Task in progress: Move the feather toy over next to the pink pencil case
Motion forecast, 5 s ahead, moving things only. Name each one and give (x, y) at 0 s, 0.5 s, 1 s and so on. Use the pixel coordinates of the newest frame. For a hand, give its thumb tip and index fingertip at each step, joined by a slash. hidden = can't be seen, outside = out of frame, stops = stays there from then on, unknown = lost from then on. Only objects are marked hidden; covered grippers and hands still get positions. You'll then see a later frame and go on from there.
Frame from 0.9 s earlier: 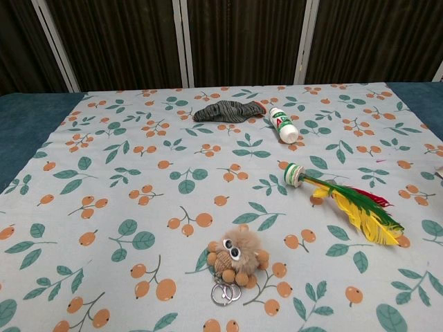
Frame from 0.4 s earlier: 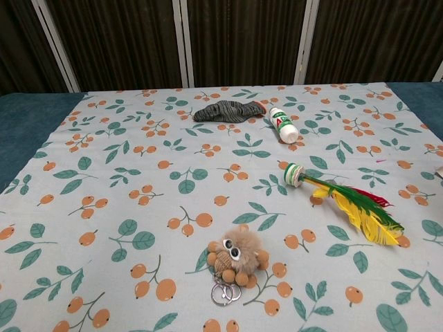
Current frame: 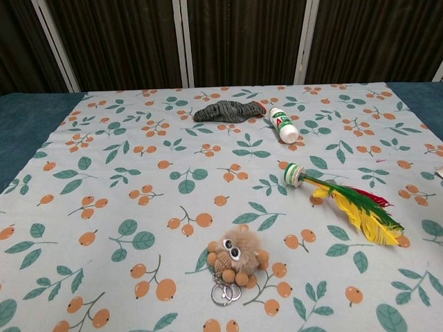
feather shuttlecock toy: (352, 205) (352, 205) (352, 205) (352, 206) (352, 206) (351, 203) (347, 195) (366, 164) (387, 133) (399, 132) (405, 131)
five-fingered robot hand: outside (392, 192)/(369, 137) (364, 214)/(354, 180) (363, 213)/(358, 187) (362, 208)/(362, 193) (360, 202)/(364, 194) (359, 195)/(363, 188) (372, 157)/(375, 148) (388, 128)/(390, 120) (403, 129)/(403, 121) (407, 131)/(406, 124)

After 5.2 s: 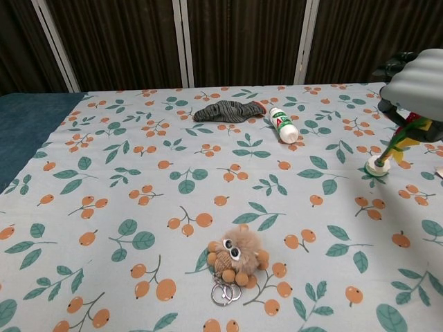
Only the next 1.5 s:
feather shuttlecock toy: (406, 131) (408, 124) stops
five-fingered robot hand: (406, 133)/(405, 125) (402, 120)/(362, 95) (423, 110)/(375, 59) outside

